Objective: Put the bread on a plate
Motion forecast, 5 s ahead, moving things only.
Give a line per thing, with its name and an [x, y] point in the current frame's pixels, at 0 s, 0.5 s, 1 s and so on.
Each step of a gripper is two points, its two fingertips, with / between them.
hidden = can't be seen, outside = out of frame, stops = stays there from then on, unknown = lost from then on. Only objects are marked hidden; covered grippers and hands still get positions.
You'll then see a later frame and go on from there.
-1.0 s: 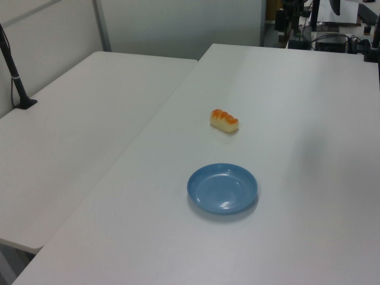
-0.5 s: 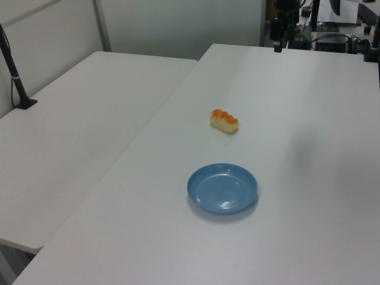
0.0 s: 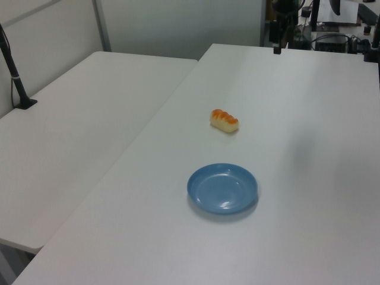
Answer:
bread roll: [224, 121] [224, 121] [224, 121] [224, 121] [224, 121] [224, 121] [222, 119] [220, 111] [216, 132] [219, 166] [220, 186]
gripper: [289, 43]/[278, 54] [286, 43]/[274, 54] [264, 65]/[252, 76] [247, 94]/[232, 103] [239, 111]/[222, 120] [234, 122]/[216, 132] [225, 124]/[215, 129] [227, 105]/[218, 110] [222, 133]/[213, 140] [224, 170]/[216, 180] [225, 182]/[213, 195]

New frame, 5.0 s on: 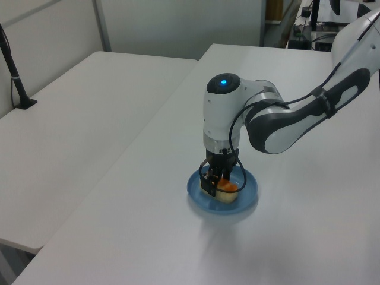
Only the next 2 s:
gripper: [225, 181]/[212, 196] [227, 163]/[208, 182] [255, 94]/[239, 111] [271, 52]/[259, 65] [277, 45]/[265, 57]

